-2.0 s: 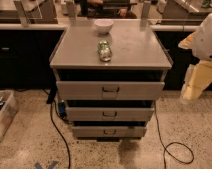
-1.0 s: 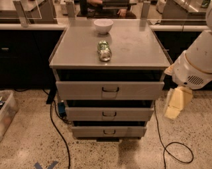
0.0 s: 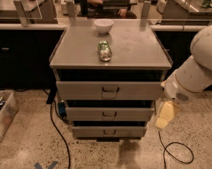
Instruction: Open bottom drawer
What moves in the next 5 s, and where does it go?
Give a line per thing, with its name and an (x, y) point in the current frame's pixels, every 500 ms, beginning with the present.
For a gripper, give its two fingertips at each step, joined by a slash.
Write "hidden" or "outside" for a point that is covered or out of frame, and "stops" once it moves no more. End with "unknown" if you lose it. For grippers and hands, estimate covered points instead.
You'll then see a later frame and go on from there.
robot gripper with yellow fingers: (158, 128)/(162, 84) (149, 136)/(157, 99) (146, 139)/(155, 104) (144, 143)/(153, 110) (143, 145)/(152, 112) (141, 146)/(150, 114) (134, 149)/(142, 119) (129, 153)/(137, 125) (126, 155)/(134, 128) (124, 157)/(133, 130) (121, 160)/(130, 136)

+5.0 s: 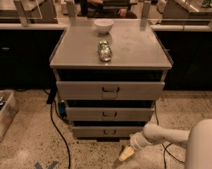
robot gripper with yellow fingers: (121, 160)/(130, 136) (120, 158)/(129, 134) (117, 154)/(127, 130) (115, 150)/(126, 126) (115, 148)/(127, 126) (117, 146)/(129, 125) (120, 144)/(133, 125) (119, 145)/(132, 126) (119, 146)/(133, 127) (118, 144)/(132, 126) (117, 143)/(130, 125)

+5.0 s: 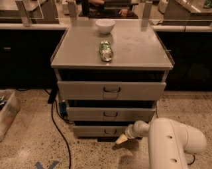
gray drawer with black handle: (110, 130) (110, 132) (110, 134) (110, 136) (110, 136) (110, 138) (110, 139) (110, 140) (110, 145) stops
robot gripper with yellow fingers: (117, 143)/(130, 125) (117, 144)/(131, 127) (118, 146)/(132, 128) (118, 148)/(132, 130) (117, 150)/(131, 132) (117, 154)/(131, 135) (116, 156)/(130, 138) (116, 161)/(129, 143) (117, 168)/(130, 149) stops

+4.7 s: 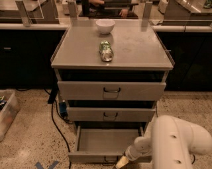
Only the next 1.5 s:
robot gripper with yellow fingers: (117, 168)/(130, 150) (117, 168)/(130, 151) (118, 168)/(130, 153) (118, 168)/(131, 154)

